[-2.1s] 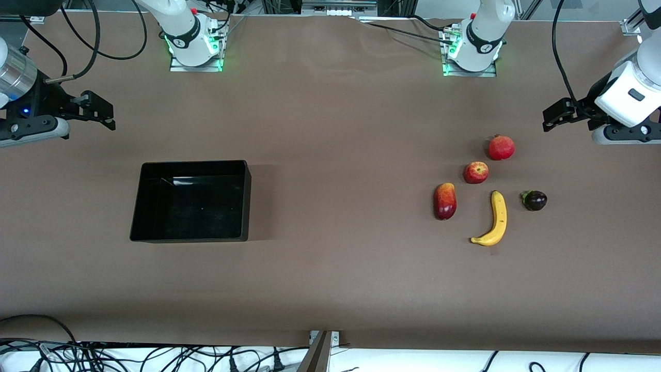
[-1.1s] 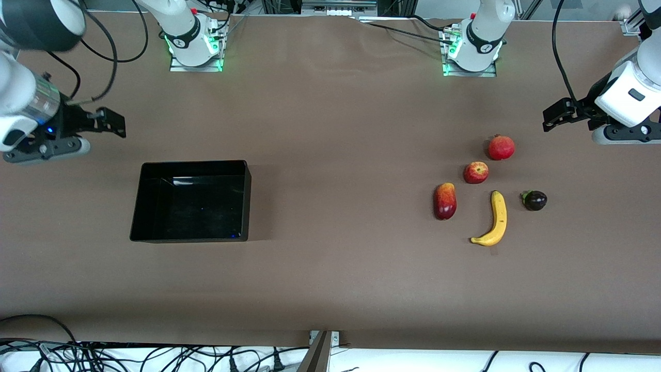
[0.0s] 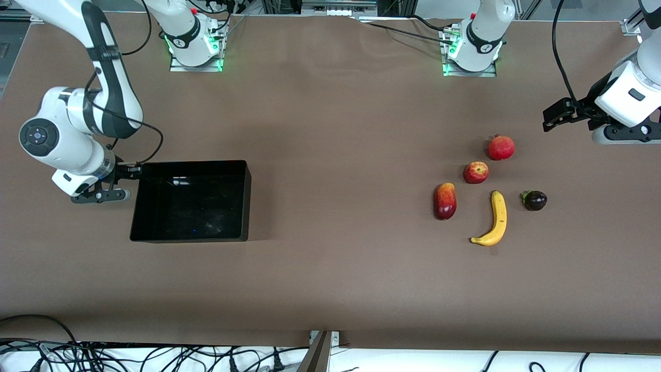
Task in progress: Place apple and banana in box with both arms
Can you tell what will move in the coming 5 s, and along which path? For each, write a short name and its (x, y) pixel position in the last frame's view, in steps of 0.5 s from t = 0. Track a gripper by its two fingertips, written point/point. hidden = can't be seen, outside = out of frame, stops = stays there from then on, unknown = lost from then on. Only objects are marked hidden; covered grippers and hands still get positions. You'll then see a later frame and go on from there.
black box: (191, 202) (191, 202) (196, 201) (249, 199) (340, 189) (376, 188) (383, 199) stops
robot's left gripper: (545, 128)/(587, 127) (545, 128)/(587, 127) (545, 128)/(587, 127) (545, 128)/(587, 127) (544, 127)/(586, 126) (518, 136)/(555, 136) (475, 159)/(506, 162) (462, 165)/(490, 167) (464, 172)/(490, 175) stops
robot's right gripper: (117, 181)/(147, 178) (124, 191)/(150, 189) (139, 196)/(141, 196) (191, 198)/(193, 198) (287, 181)/(289, 181) (324, 176)/(326, 176) (330, 185)/(332, 185) (331, 187)/(333, 187) (326, 189)/(336, 189) (272, 193)/(303, 194) (161, 149)/(199, 146)

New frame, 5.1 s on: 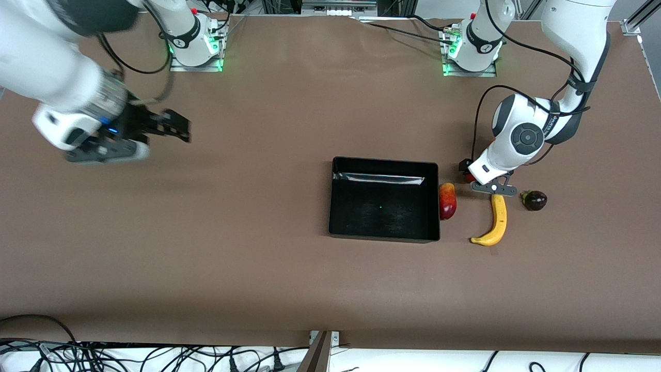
red-yellow apple: (476, 173) hidden hidden hidden hidden hidden (405, 184) stops
yellow banana: (496, 221) (496, 221) (496, 221) (496, 221) (496, 221) (496, 221) (496, 221) (496, 221) (495, 221) (495, 220) (483, 216)
robot's left gripper: (465, 173)/(492, 176) (468, 173)/(487, 176) (467, 173)/(489, 174) (412, 176)/(435, 176) (395, 186)/(415, 186) (391, 186)/(417, 185) (417, 185)/(448, 183) (480, 205)/(511, 214) (484, 214)/(509, 226) (493, 218)/(502, 223) (497, 214)/(508, 218)
robot's right gripper: (150, 143)/(188, 139) (100, 130)/(137, 127) (95, 125)/(134, 122) (84, 129)/(125, 126) (82, 130)/(122, 128) stops

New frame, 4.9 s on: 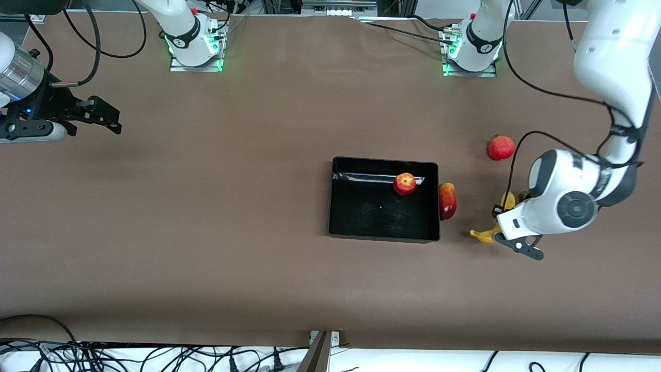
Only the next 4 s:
yellow banana: (501, 221) (438, 202) (389, 196) (372, 200) stops
robot's left gripper: (499, 219)/(509, 224) (448, 201)/(459, 202) (381, 191)/(392, 189) (369, 197)/(378, 195) (363, 199)/(382, 196) (407, 194)/(440, 188) (481, 160)/(522, 159) (545, 134)/(588, 135) (545, 127)/(587, 127)

